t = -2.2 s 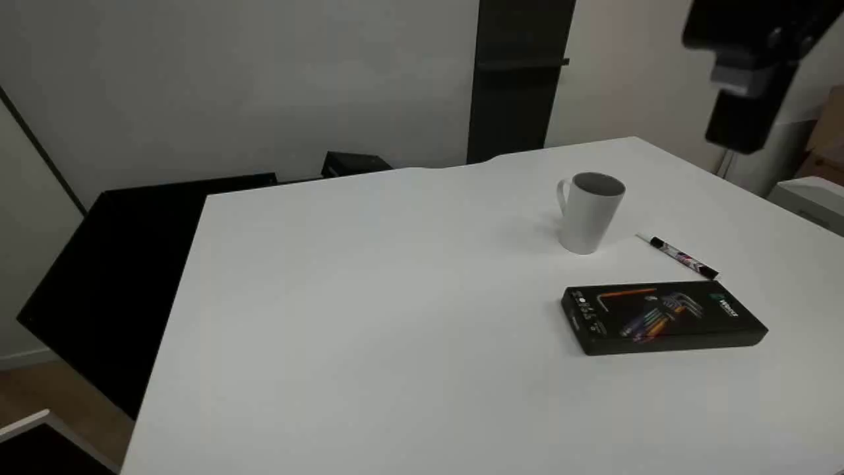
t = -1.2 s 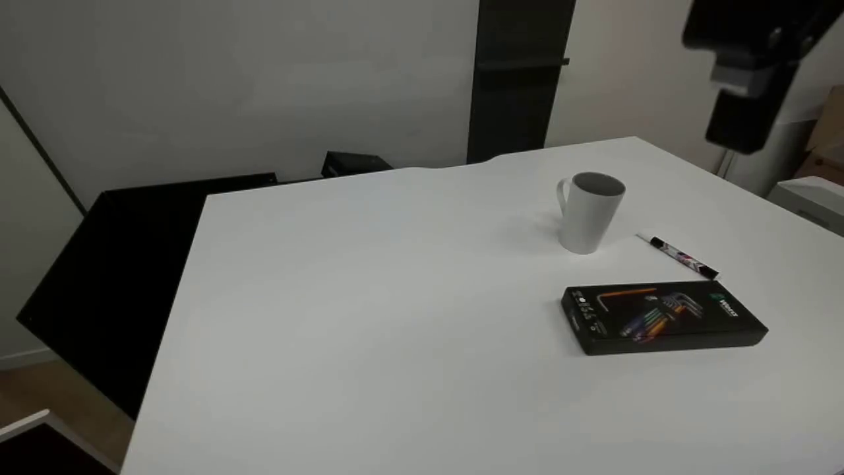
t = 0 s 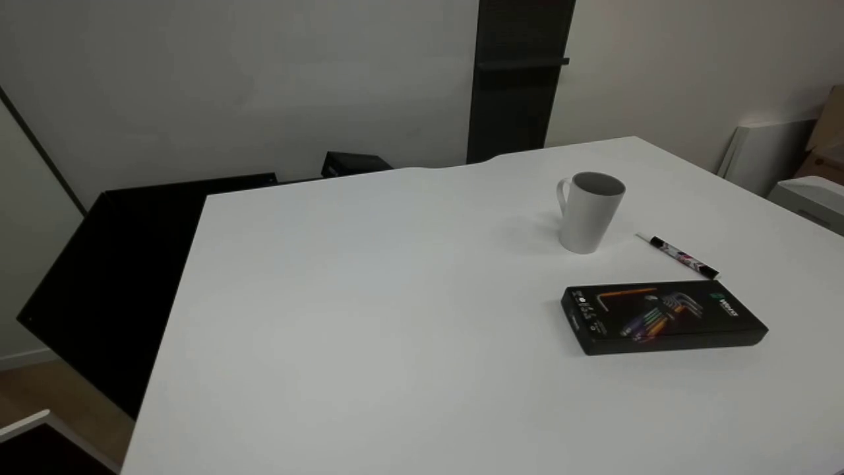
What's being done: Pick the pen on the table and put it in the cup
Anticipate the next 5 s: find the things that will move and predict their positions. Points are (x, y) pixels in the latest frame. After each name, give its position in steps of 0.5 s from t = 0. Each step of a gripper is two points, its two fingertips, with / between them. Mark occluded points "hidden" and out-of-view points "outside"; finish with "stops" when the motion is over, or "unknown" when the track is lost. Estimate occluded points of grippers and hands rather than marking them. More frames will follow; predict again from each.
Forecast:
gripper: outside outside outside outside outside/(825, 49) (837, 109)/(785, 115) (810, 151)/(761, 159) (777, 159)/(731, 169) (778, 160)/(732, 169) (747, 181)/(709, 193) (742, 208)/(709, 225)

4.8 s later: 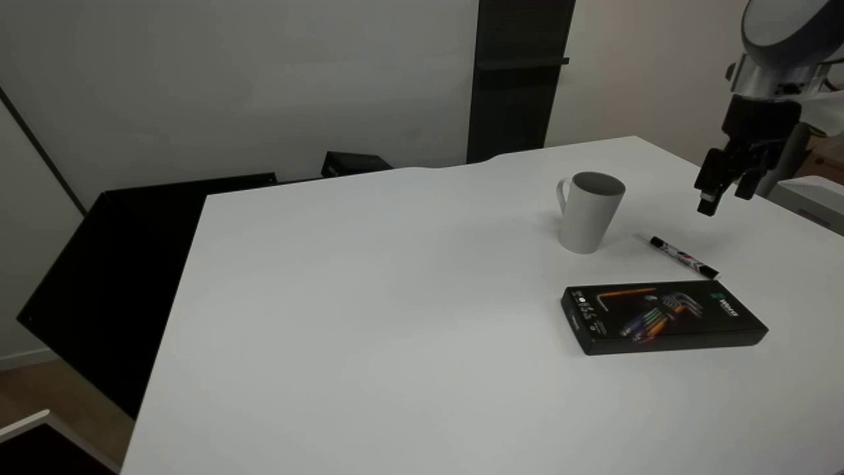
patterned marker pen: (682, 256) (682, 256) (682, 256) (682, 256) (682, 256) (698, 244) (703, 201) (707, 156) (704, 117) (654, 117) (617, 119)
gripper: (741, 196)/(706, 212) (738, 222)/(704, 238) (732, 243)/(699, 260) (714, 248)/(684, 267) (709, 259)/(685, 273) (722, 251)/(709, 255) (734, 209)/(718, 211) (722, 138)/(704, 137) (725, 118)/(705, 114) (664, 122)/(649, 113) (630, 107)/(615, 97)

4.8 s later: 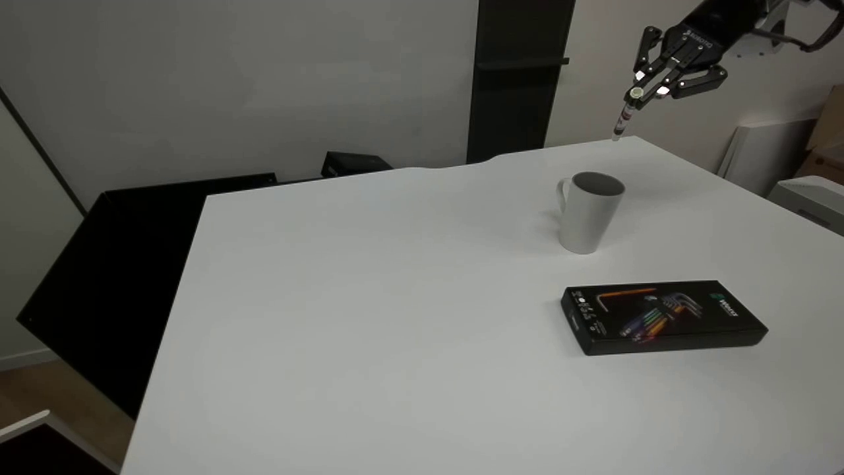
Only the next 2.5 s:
patterned marker pen: (625, 115) (605, 125) (597, 149) (595, 189) (587, 211) (585, 214)
gripper: (639, 110)/(625, 100) (619, 114)/(604, 104) (610, 139)/(595, 130) (612, 168)/(595, 159) (650, 154)/(606, 135) (737, 99)/(668, 88)

